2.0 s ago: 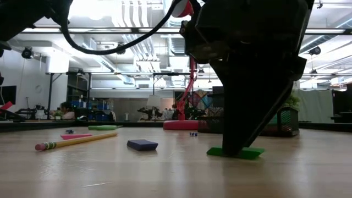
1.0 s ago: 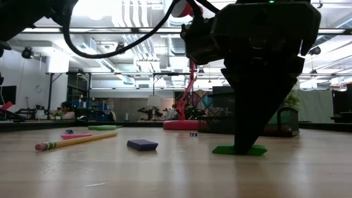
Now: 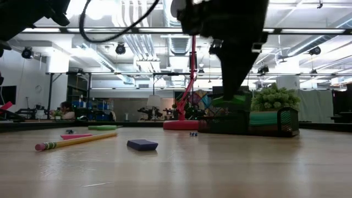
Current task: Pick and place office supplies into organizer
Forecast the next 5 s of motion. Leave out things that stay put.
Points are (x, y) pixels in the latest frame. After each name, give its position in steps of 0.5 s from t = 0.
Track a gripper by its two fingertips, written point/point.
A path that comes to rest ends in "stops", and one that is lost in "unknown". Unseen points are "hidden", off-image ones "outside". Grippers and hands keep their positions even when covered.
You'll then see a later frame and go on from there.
green eraser: (229, 101) (218, 103) (213, 106) (213, 107) (214, 108) (215, 111) hidden hidden hidden hidden hidden
robot's right gripper: (228, 98)/(229, 97) (216, 101)/(217, 99) (211, 103)/(212, 102) (211, 105)/(213, 104) (212, 109)/(213, 108) (212, 110)/(214, 108) (211, 111)/(215, 107) (199, 77)/(202, 75) outside/(197, 5) (287, 112)/(274, 114) (195, 56)/(194, 57)

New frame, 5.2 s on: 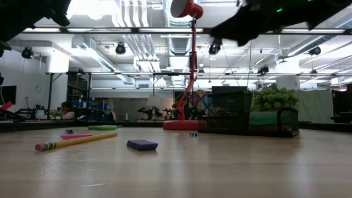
robot's left gripper: outside outside (99, 9)/(95, 4) (109, 20)/(100, 14) (163, 40)/(155, 36) (177, 63)/(169, 60) (180, 86)/(156, 87) (165, 120)/(129, 134) (163, 137)/(122, 154) (166, 146)/(126, 157) (167, 146)/(128, 152)
robot's right gripper: (211, 30)/(211, 32) (269, 6)/(266, 8) (281, 18)/(278, 19) (296, 9)/(292, 10) (295, 6)/(292, 8) stops

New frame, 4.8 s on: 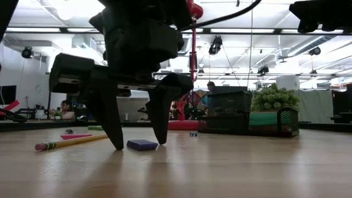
purple eraser: (142, 145) (142, 145) (146, 145) (147, 145) (162, 132) (179, 119) (211, 99) (218, 95) (216, 101) (216, 107) hidden
robot's left gripper: (166, 147)/(126, 153) (164, 147)/(134, 151) (158, 148)/(142, 150) (155, 147)/(151, 147) (168, 125)/(164, 126) (186, 109)/(182, 109) (217, 92)/(215, 93) (223, 88)/(223, 89) (218, 101)/(218, 103) (219, 98)/(219, 99) (183, 98)/(182, 99)

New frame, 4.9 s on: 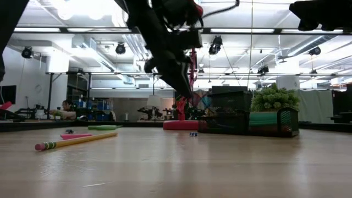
robot's left gripper: (193, 96)/(193, 97) (124, 110)/(123, 110) (89, 121)/(93, 122) (88, 121)/(90, 122) (72, 134)/(73, 138) (71, 132)/(72, 136) (83, 128)/(86, 128) (80, 134)/(83, 135) (70, 146)/(72, 149) (67, 150)/(66, 153) (66, 148)/(66, 148)

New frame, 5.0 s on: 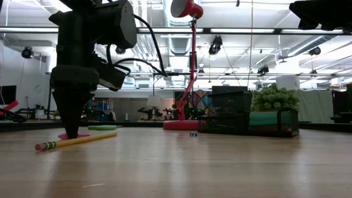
pink eraser: (74, 136) (81, 122) (124, 116) (189, 133) (189, 133) (189, 133) (189, 133) (189, 133) (188, 133) (187, 130) (195, 115)
robot's left gripper: (66, 148)/(66, 148) (74, 121)/(74, 121) (127, 102)/(127, 101) (178, 75)/(178, 75) (181, 77)/(182, 76) (194, 116)/(195, 116) (189, 129)/(190, 133) (188, 141)/(189, 144) (188, 137)/(189, 138) (186, 130)/(186, 131) (196, 113)/(196, 113)

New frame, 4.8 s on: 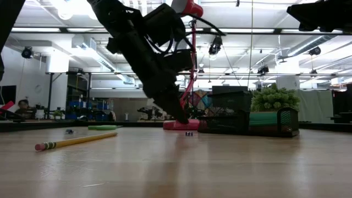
pink eraser: (186, 124) (207, 101) (215, 95) (216, 99) (215, 107) (208, 125) stops
robot's left gripper: (190, 120)/(190, 120) (214, 92)/(214, 93) (212, 89)/(213, 90) (216, 98)/(216, 98) (215, 105)/(216, 106) (214, 104)/(216, 107) (212, 103)/(216, 103) (201, 114)/(209, 106) (192, 109)/(203, 106) (188, 116)/(200, 113) (190, 135)/(203, 133)

